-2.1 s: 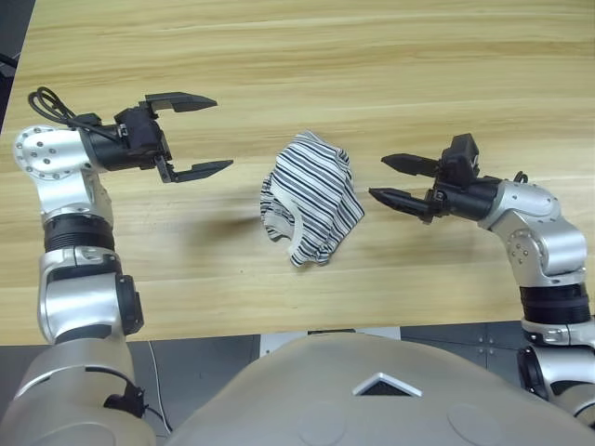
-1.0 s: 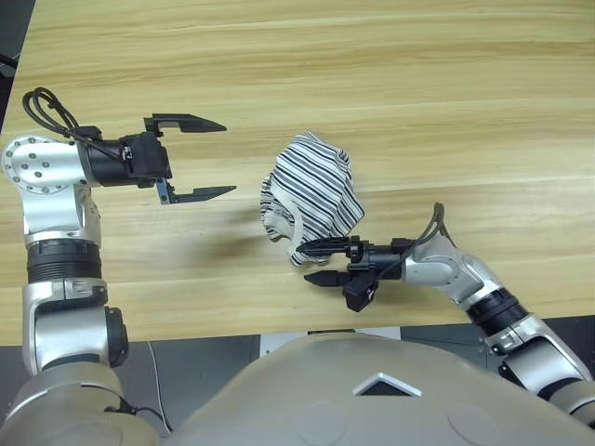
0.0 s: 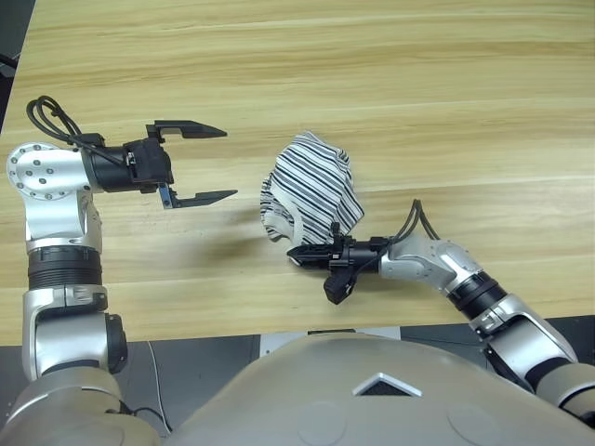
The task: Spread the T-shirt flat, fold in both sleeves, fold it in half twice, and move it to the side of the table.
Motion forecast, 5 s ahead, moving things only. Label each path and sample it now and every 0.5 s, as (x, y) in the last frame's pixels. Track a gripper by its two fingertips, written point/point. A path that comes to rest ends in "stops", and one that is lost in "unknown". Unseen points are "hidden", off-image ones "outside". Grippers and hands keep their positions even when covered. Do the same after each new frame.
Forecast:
black and white striped T-shirt: (311, 198) (332, 174) (353, 150) (375, 125) (371, 124) (368, 123) (365, 122) stops
left gripper: (228, 135)/(238, 190) (267, 138)/(284, 193) (307, 142)/(330, 196) (347, 146)/(376, 199) (349, 153)/(383, 195) (352, 161)/(390, 191) (357, 151)/(401, 178) (362, 126)/(412, 158) (351, 139)/(399, 163) (349, 163)/(392, 184) (356, 173)/(383, 186)
right gripper: (286, 253)/(294, 262) (326, 168)/(330, 175) (366, 84)/(367, 89) (405, 0)/(403, 2) (396, 0)/(395, 3) (387, 0)/(386, 5) (381, 0)/(381, 5) (381, 0)/(380, 3) (377, 0)/(377, 4) (374, 0)/(374, 4) (373, 0)/(372, 6)

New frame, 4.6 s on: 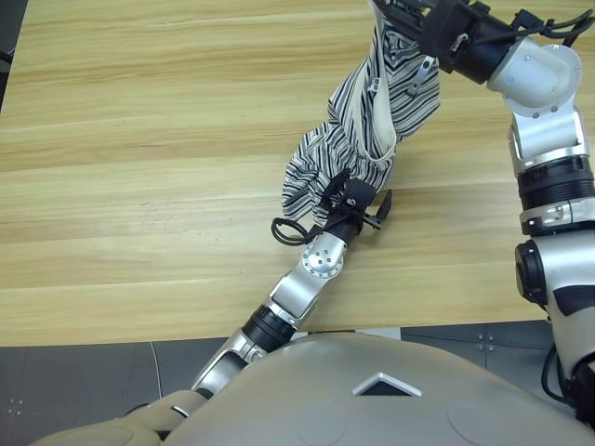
black and white striped T-shirt: (363, 122) (363, 122) (363, 122) (359, 112) (354, 102) (322, 55) (303, 42) (332, 57) (351, 211) (349, 193) (344, 124)
left gripper: (350, 168)/(390, 189) (357, 174)/(381, 186) (364, 179)/(371, 183) (324, 106)/(330, 110) (284, 32)/(289, 38) outside outside (181, 55)/(181, 63) (212, 217)/(207, 226) (223, 200)/(219, 209) (228, 128)/(226, 136)
right gripper: (374, 0)/(374, 5) (372, 0)/(372, 6) (371, 1)/(370, 7) (395, 1)/(394, 4) (420, 0)/(417, 1) outside outside (451, 0)/(450, 5) (490, 190)/(491, 197) (475, 169)/(476, 177) (444, 85)/(444, 92)

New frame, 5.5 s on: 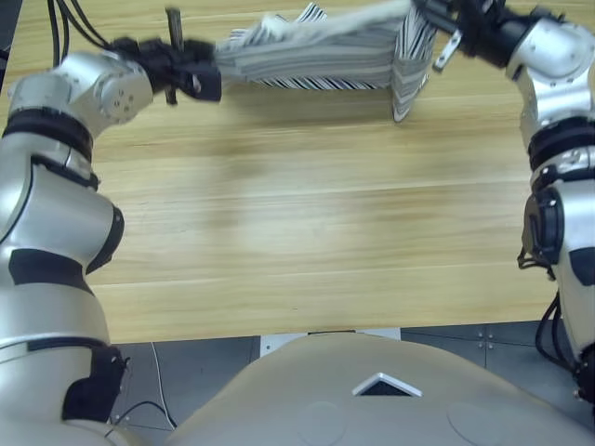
black and white striped T-shirt: (339, 54) (318, 144) (314, 157) (311, 170) (307, 183) (294, 178) (282, 173) (270, 167) (283, 189) (297, 210) (295, 210)
left gripper: (232, 56)/(232, 63) (240, 207)/(237, 216) (261, 202)/(258, 217) (283, 196)/(279, 218) (304, 190)/(300, 219) (282, 178)/(280, 208) (259, 166)/(260, 196) (237, 154)/(240, 184) (260, 186)/(256, 212) (283, 217)/(271, 241) (278, 203)/(266, 228)
right gripper: (413, 0)/(413, 7) (395, 186)/(392, 192) (396, 171)/(392, 186) (397, 157)/(391, 180) (398, 142)/(390, 174) (379, 155)/(371, 187) (359, 169)/(351, 200) (340, 182)/(331, 213) (378, 190)/(368, 219) (416, 197)/(405, 226) (406, 168)/(397, 201)

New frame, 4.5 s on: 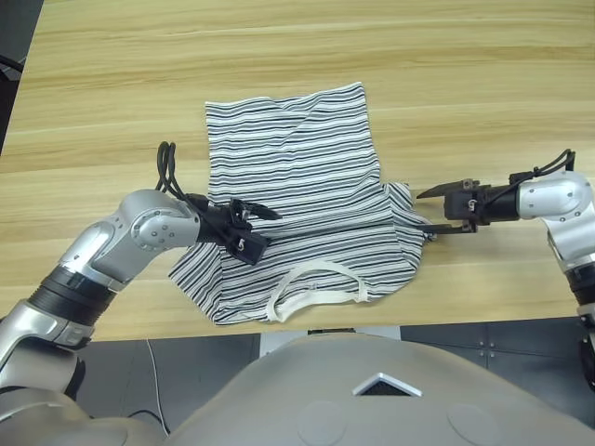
left gripper: (283, 217)/(271, 241) (278, 203)/(266, 228) (274, 189)/(261, 216) (217, 212)/(213, 240) (167, 241)/(170, 265) (167, 246)/(170, 268) (180, 257)/(182, 269) (187, 261)/(189, 265) (191, 255)/(193, 259) (194, 249)/(196, 253) (228, 241)/(229, 245)
right gripper: (416, 197)/(405, 226) (406, 168)/(397, 201) (396, 139)/(388, 176) (393, 143)/(385, 179) (395, 152)/(386, 186) (397, 154)/(388, 188) (398, 154)/(389, 188) (396, 154)/(387, 188) (391, 154)/(382, 188) (387, 154)/(377, 189) (377, 156)/(370, 189)

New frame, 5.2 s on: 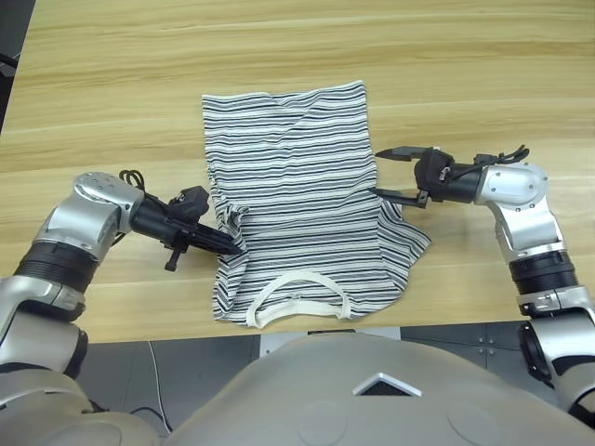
left gripper: (240, 249)/(242, 253) (252, 240)/(253, 256) (254, 198)/(251, 230) (218, 134)/(223, 184) (219, 117)/(230, 170) (228, 116)/(239, 169) (233, 115)/(244, 167) (237, 116)/(247, 168) (241, 116)/(250, 168) (244, 116)/(252, 168) (247, 115)/(255, 167)
right gripper: (374, 155)/(367, 189) (372, 154)/(364, 189) (401, 149)/(392, 179) (442, 189)/(436, 208) (417, 230)/(412, 251) (416, 241)/(411, 253) (414, 245)/(411, 251) (398, 230)/(394, 235) (379, 220)/(376, 227) (352, 233)/(353, 249) (325, 245)/(329, 270)

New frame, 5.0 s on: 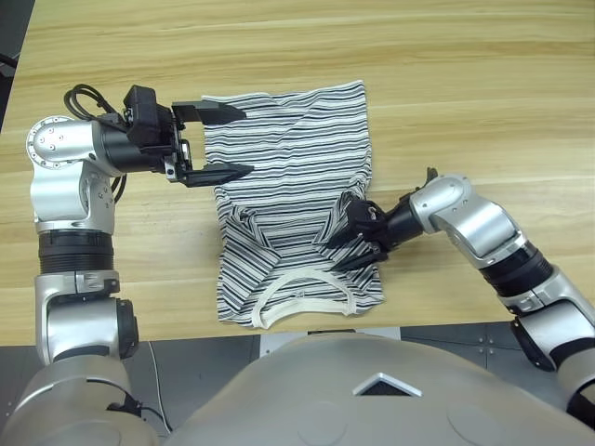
black and white striped T-shirt: (293, 204) (293, 204) (293, 205) (294, 205) (295, 205) (294, 205) (294, 205) (297, 209) (304, 218) (312, 228) (309, 197)
left gripper: (247, 115)/(255, 167) (235, 168)/(242, 216) (238, 210)/(239, 252) (251, 243)/(243, 279) (264, 277)/(247, 306) (259, 286)/(248, 305) (254, 295)/(249, 305) (250, 300)/(248, 305) (249, 301)/(247, 307) (248, 302)/(245, 309) (249, 219)/(247, 226)
right gripper: (325, 245)/(329, 270) (383, 217)/(389, 263) (395, 217)/(404, 267) (376, 236)/(389, 278) (357, 255)/(375, 290) (360, 267)/(373, 291) (363, 279)/(371, 291) (371, 287)/(376, 292) (386, 288)/(392, 294) (402, 290)/(407, 296) (380, 204)/(383, 212)

